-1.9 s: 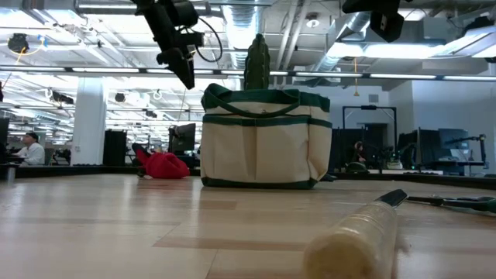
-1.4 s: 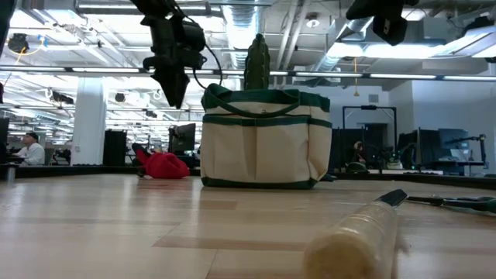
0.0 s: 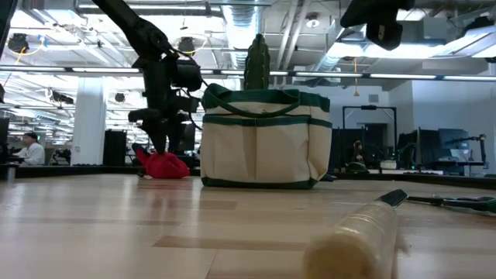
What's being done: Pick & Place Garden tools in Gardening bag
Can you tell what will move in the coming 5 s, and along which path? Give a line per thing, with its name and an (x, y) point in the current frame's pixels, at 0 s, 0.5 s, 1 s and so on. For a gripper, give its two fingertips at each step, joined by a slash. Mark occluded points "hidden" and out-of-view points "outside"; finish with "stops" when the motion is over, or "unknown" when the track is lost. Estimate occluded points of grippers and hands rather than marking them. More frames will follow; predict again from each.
red and black gardening gloves: (162, 164) (160, 165) (159, 165) (155, 142) (148, 92) (146, 59) (144, 27) (157, 6) (178, 1) hidden hidden
robot's left gripper: (173, 152)/(161, 154) (160, 164)/(148, 168) (160, 167)/(154, 170) (156, 162)/(155, 163) (151, 85)/(152, 86) (133, 29)/(134, 27) (150, 30)/(151, 27) outside outside outside outside
robot's right gripper: (341, 23)/(341, 23) (339, 18)/(339, 18) (338, 18)/(338, 18) (338, 18)/(338, 18) (339, 18)/(339, 18) (335, 12)/(335, 12) (335, 12)/(335, 12) (335, 12)/(335, 12) (335, 12)/(335, 12) outside outside

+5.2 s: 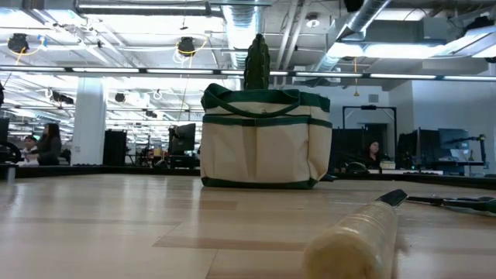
red and black gardening gloves: hidden hidden hidden hidden (267, 2) (269, 2) (271, 2) (273, 3) (276, 5) (279, 7) (271, 16)

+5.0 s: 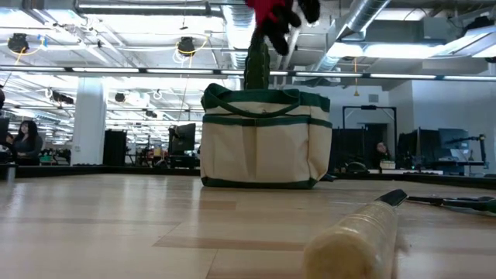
red and black gardening gloves: (271, 16) (255, 43) (258, 82) (257, 105) hidden hidden hidden hidden hidden hidden hidden
beige and green gardening bag: (265, 138) (265, 138) (265, 138) (267, 138) (273, 138) (276, 138) stops
robot's right gripper: outside (242, 27)/(243, 31) (246, 77)/(247, 80) (249, 112)/(250, 114) (259, 130)/(261, 131) (257, 113)/(264, 120) (248, 35)/(252, 48) outside/(254, 2) outside outside outside

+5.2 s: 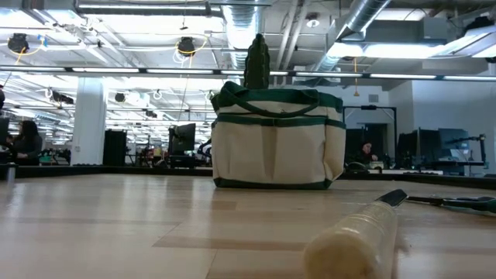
robot's right gripper: outside outside outside outside (332, 15)/(332, 15) (323, 2)/(323, 2) outside outside (370, 9)/(370, 9) (408, 46)/(408, 46) (485, 99)/(485, 99)

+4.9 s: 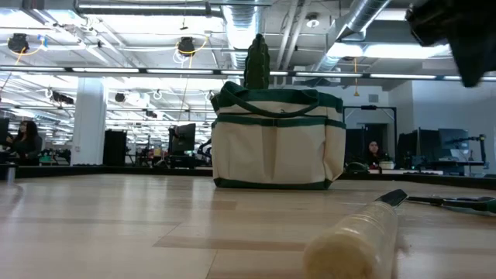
wooden-handled metal trowel: hidden hidden hidden hidden hidden hidden (477, 157) (430, 40) (364, 10) (326, 6) (296, 10)
robot's right gripper: (467, 88)/(467, 88) outside outside outside outside outside outside (454, 45)/(456, 52) (370, 9)/(372, 16) (306, 1)/(309, 4) (295, 25)/(298, 26)

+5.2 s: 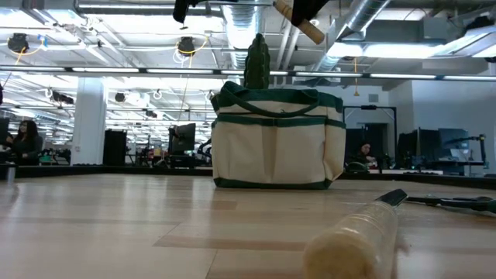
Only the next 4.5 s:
wooden-handled metal trowel: (284, 11) (281, 13) (282, 13) (282, 13) (281, 16) (264, 15) (230, 11) (219, 12) (198, 29) (188, 48)
robot's left gripper: outside (255, 4)/outside (261, 3)/outside outside outside outside outside outside outside (185, 18)/(185, 18)
robot's right gripper: (294, 25)/(297, 25) (292, 27)/(295, 27) (293, 27)/(296, 28) (293, 28)/(296, 28) (294, 31)/(301, 33) (321, 11)/(325, 19) outside outside outside outside

